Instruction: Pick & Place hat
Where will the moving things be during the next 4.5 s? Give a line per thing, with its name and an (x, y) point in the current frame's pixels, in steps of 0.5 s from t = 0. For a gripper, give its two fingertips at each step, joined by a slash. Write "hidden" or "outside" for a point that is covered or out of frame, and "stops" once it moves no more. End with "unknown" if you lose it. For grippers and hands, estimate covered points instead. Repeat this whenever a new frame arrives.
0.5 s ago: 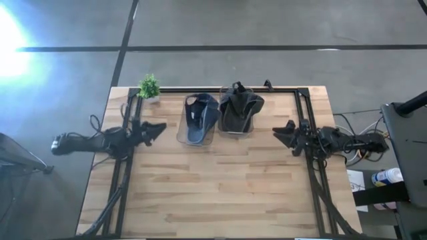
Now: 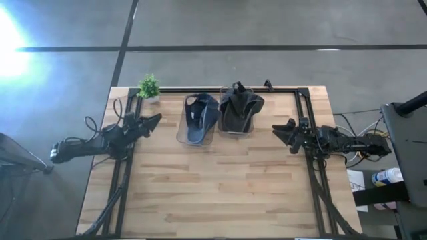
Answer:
robot's right gripper: (273, 131)/(272, 127) (272, 132)/(271, 127) (270, 135)/(271, 127) (271, 151)/(269, 143) stops

